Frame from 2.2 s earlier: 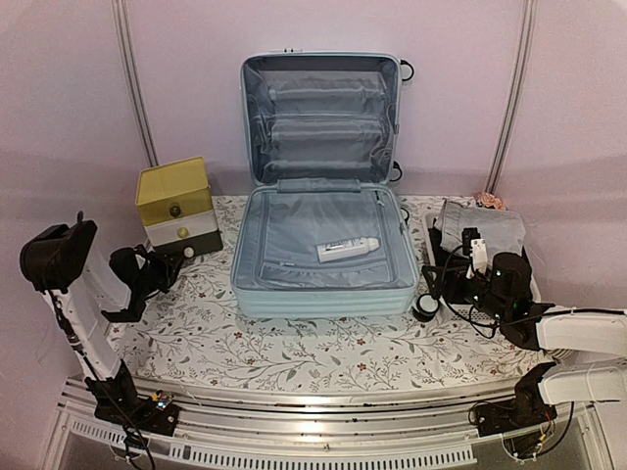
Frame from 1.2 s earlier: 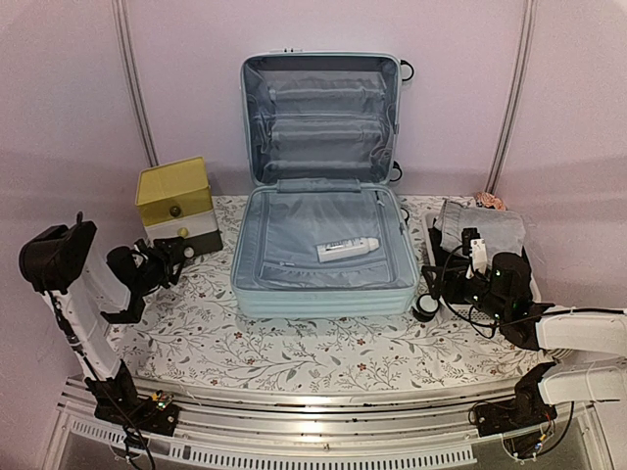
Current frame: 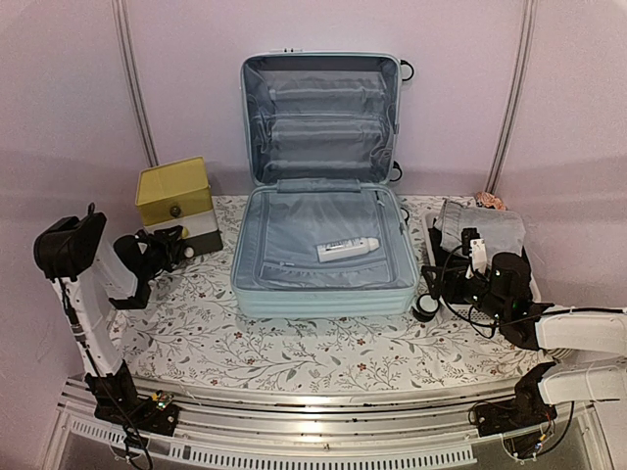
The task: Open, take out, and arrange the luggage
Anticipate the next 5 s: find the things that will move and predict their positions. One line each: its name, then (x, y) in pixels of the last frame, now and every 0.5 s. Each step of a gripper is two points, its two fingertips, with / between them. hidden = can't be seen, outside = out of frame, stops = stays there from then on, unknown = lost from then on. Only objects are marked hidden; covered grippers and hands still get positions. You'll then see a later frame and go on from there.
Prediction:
white drawer with yellow knob: (180, 226) (181, 230) (181, 235) (181, 238) stops
robot's left gripper: (181, 240)/(179, 227) (181, 236)/(179, 229) (181, 242)/(180, 235) (183, 255)/(182, 248) (186, 274)/(182, 253) (174, 275)/(178, 249) (192, 220)/(216, 215) (292, 228)/(313, 248) (308, 242)/(319, 267) (317, 251)/(321, 278) (320, 245)/(325, 273)

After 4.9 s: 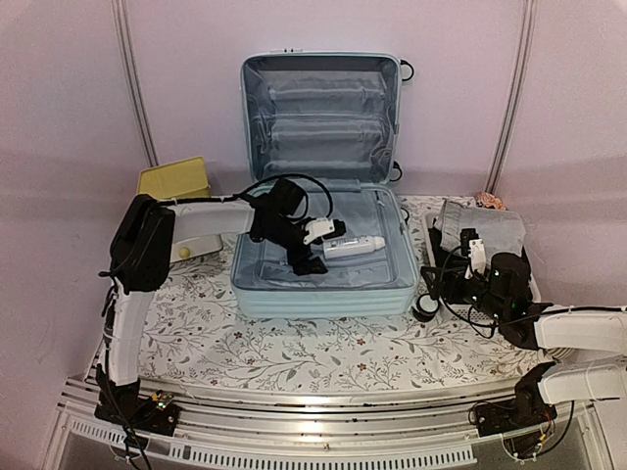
white toiletry tube: (354, 247) (352, 249) (352, 249) (352, 249) (351, 248) (348, 242) (339, 221) (328, 201) (318, 193) (313, 207) (298, 211)
robot's left gripper: (321, 244)/(325, 272) (309, 252)/(314, 281) (289, 232)/(302, 262) (268, 228)/(288, 255) (243, 218)/(272, 235) (212, 213)/(243, 218) (218, 215)/(246, 216) (255, 205)/(271, 195) (279, 193)/(291, 179) (282, 189)/(291, 179) (282, 195)/(287, 189)
robot's right gripper: (423, 269)/(453, 264) (401, 249)/(429, 242) (350, 271)/(367, 245) (365, 269)/(369, 235) (359, 253)/(356, 220) (350, 248)/(348, 230) (345, 227)/(345, 211) (326, 204)/(331, 190) (319, 203)/(325, 192) (312, 213)/(316, 201) (309, 217)/(316, 196)

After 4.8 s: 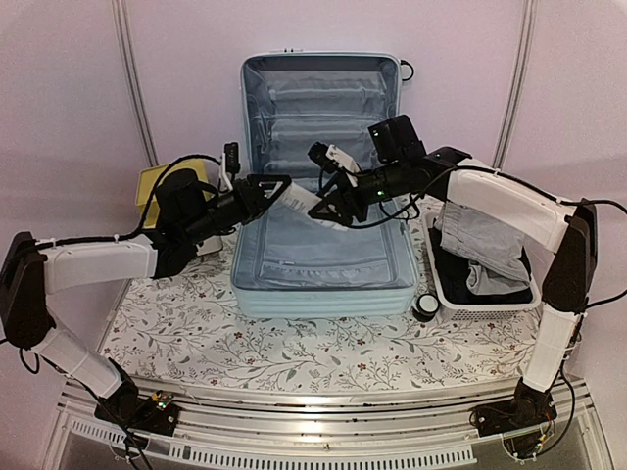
white toiletry tube: (313, 207) (265, 221) (180, 211) (174, 226) (176, 237) (180, 241) (183, 241) (185, 240) hidden hidden hidden
white drawer with yellow knob: (182, 240) (182, 240) (182, 240) (183, 241) (183, 241) (183, 241) (184, 239) (180, 232) (175, 225) stops
robot's left gripper: (283, 187)/(289, 180) (235, 204)/(239, 197) (149, 207)/(153, 196) (144, 228)/(148, 217) (147, 235)/(156, 210) (128, 214)/(142, 192) (172, 245)/(173, 245) (179, 231)/(179, 231) (179, 230)/(180, 228) (176, 211)/(181, 204) (184, 218)/(197, 205)
robot's right gripper: (311, 215)/(316, 200) (317, 215)/(325, 189) (331, 216)/(343, 189) (342, 225)/(356, 196) (341, 226)/(354, 198) (340, 234)/(356, 211) (356, 242)/(376, 220) (373, 233)/(398, 214) (356, 226)/(381, 211) (374, 251)/(393, 243) (402, 219)/(428, 217)

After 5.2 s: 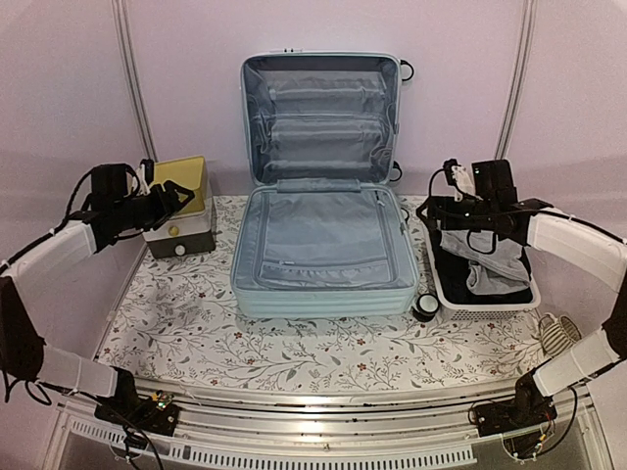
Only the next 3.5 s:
white basket of clothes: (480, 262) (480, 262) (480, 262) (477, 258) (471, 249) (461, 233) stops
robot's left gripper: (178, 208)/(194, 195) (167, 232)/(186, 222) (172, 257)/(192, 252) (159, 237)/(177, 232) (155, 249)/(176, 243) (158, 256)/(181, 250) (151, 236)/(180, 235) (143, 249)/(172, 249)
robot's right gripper: (418, 212)/(447, 212) (464, 232)/(491, 245) (467, 243)/(494, 255) (458, 268)/(479, 275) (459, 245)/(467, 254) (453, 222)/(462, 232) (468, 196)/(486, 200) (471, 231)/(499, 230)

